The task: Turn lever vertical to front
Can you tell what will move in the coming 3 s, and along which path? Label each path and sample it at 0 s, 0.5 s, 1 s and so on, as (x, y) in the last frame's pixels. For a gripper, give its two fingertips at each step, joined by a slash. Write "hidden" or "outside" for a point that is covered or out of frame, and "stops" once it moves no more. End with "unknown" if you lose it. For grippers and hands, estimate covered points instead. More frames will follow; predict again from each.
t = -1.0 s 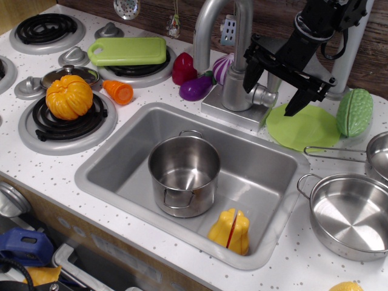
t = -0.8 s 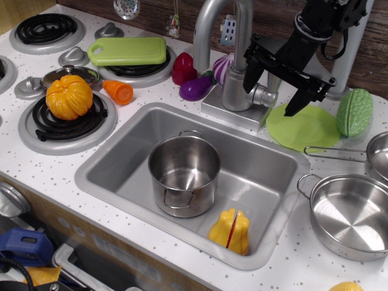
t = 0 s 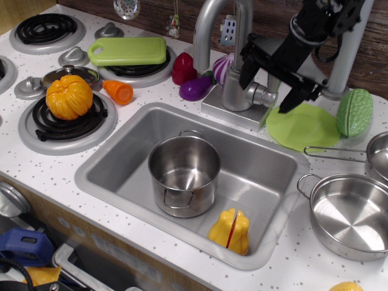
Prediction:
silver faucet lever: (273, 82) (273, 82) (273, 82) (272, 84) (265, 95) (262, 105) (260, 113)
black robot gripper: (243, 89)/(281, 112) (251, 66)/(290, 89) (264, 63)/(290, 78) (264, 70)/(285, 79) (253, 93)/(275, 102) (247, 113)/(268, 122) (242, 132)/(263, 141)

